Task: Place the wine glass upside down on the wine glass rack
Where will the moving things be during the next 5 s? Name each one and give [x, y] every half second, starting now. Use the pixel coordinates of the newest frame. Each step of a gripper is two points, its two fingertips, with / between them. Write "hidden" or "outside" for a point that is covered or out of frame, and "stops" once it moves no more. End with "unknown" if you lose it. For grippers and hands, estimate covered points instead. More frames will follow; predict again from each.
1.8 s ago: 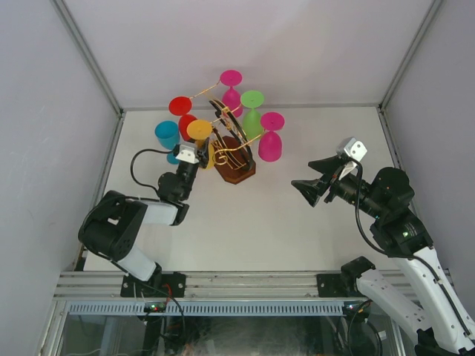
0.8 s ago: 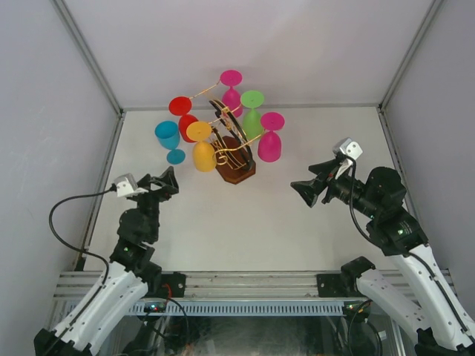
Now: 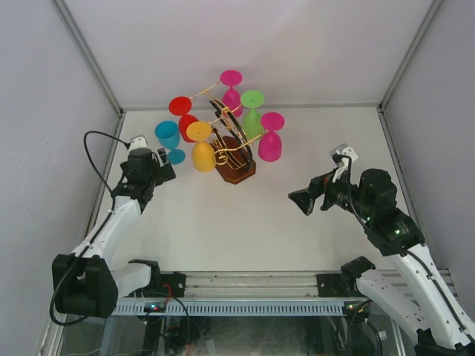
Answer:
blue wine glass: [169, 139] [170, 139] [170, 139] [167, 137] [162, 137] [156, 138] [149, 139] [138, 143] [139, 150] [145, 152] [164, 149]
robot's left gripper: [145, 178]/[169, 170] [151, 163]/[175, 158] [153, 149]/[177, 147] [153, 140]/[176, 139] [152, 133]/[175, 132] [154, 132]/[172, 131] [135, 138]/[155, 133] [123, 148]/[143, 140] [126, 157]/[148, 152] [134, 153]/[159, 156] [150, 146]/[172, 156]
robot's right gripper: [290, 193]/[310, 180] [291, 198]/[312, 186] [289, 198]/[310, 186] [286, 199]/[306, 187] [286, 200]/[305, 188] [285, 200]/[305, 188] [292, 191]/[316, 183] [292, 191]/[313, 186] [295, 191]/[316, 185] [293, 186]/[312, 182] [264, 192]/[281, 183]

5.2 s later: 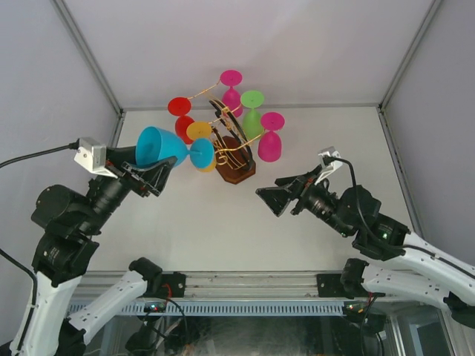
blue wine glass: [169, 148] [204, 148] [225, 154] [232, 158] [235, 160] [245, 163] [259, 168] [260, 184] [260, 199] [262, 215] [258, 229]
robot's left gripper: [155, 144]/[176, 155] [192, 141]/[210, 156] [214, 145]/[233, 163] [219, 150]/[237, 168] [222, 153]/[240, 171] [218, 150]/[240, 172] [206, 147]/[228, 171] [199, 155]/[222, 179] [194, 162]/[218, 186] [195, 169]/[217, 194] [210, 178]/[225, 208]
robot's right gripper: [258, 190]/[276, 180] [270, 180]/[286, 174] [263, 170]/[275, 167] [260, 166]/[266, 166] [262, 166]/[263, 166] [275, 165]/[276, 165] [293, 166]/[294, 166] [306, 168]/[306, 168] [295, 174]/[296, 173] [278, 189]/[279, 188] [265, 205]/[265, 205]

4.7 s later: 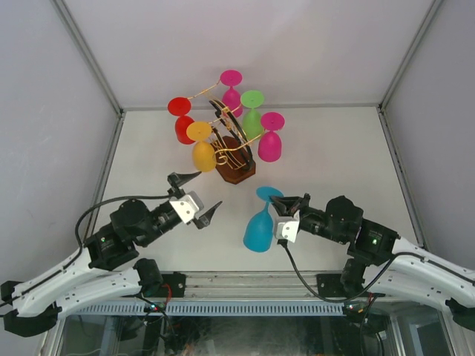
blue wine glass: [260, 225] [256, 234] [254, 241] [253, 243] [250, 248] [252, 250] [254, 243] [252, 228] [251, 222] stops
robot's left gripper: [203, 173]/[222, 200] [217, 182]/[229, 212] [227, 188]/[234, 220] [231, 195]/[237, 222] [243, 210]/[244, 224] [244, 216]/[244, 217] [241, 212]/[241, 212] [233, 200]/[233, 200] [230, 196]/[230, 196] stops
robot's right gripper: [269, 199]/[269, 199] [260, 208]/[260, 207] [256, 214]/[256, 213] [255, 215]/[255, 214] [250, 219]/[250, 218] [248, 220]/[248, 219] [252, 220]/[252, 211] [263, 225]/[267, 199] [265, 223]/[277, 201] [252, 215]/[263, 202] [240, 207]/[248, 197]

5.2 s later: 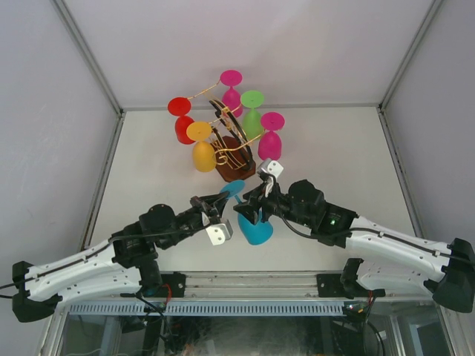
blue wine glass: [252, 218] [251, 217] [250, 217] [252, 214] [257, 206] [248, 192] [247, 182] [242, 179] [238, 172] [235, 171] [234, 168]
robot's left gripper: [229, 193]/[229, 193] [229, 193]/[229, 193] [229, 192]/[229, 193] [226, 186]/[232, 200] [195, 168]/[218, 193] [146, 167]/[175, 169] [152, 188]/[179, 187] [147, 194]/[173, 193] stops
robot's right gripper: [235, 205]/[243, 196] [235, 201]/[238, 197] [236, 199]/[237, 198] [239, 197]/[240, 196] [252, 187]/[252, 187] [245, 178]/[245, 177] [242, 170]/[243, 170] [237, 166]/[238, 166] [233, 159]/[234, 158] [231, 159]/[231, 159] [228, 156]/[228, 156]

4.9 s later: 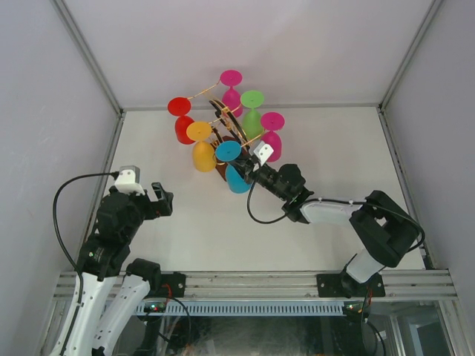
blue wine glass: [235, 168] [229, 167] [226, 171] [225, 173] [222, 175] [215, 175] [218, 177] [221, 175] stops
robot's right gripper: [229, 157]/[230, 156] [223, 156]/[223, 155] [217, 162]/[218, 161] [217, 164]/[217, 163] [214, 168]/[215, 166] [207, 168]/[207, 166] [215, 168]/[216, 167] [219, 165]/[220, 164] [220, 168]/[227, 160] [232, 190]/[252, 168] [272, 196]/[296, 181]

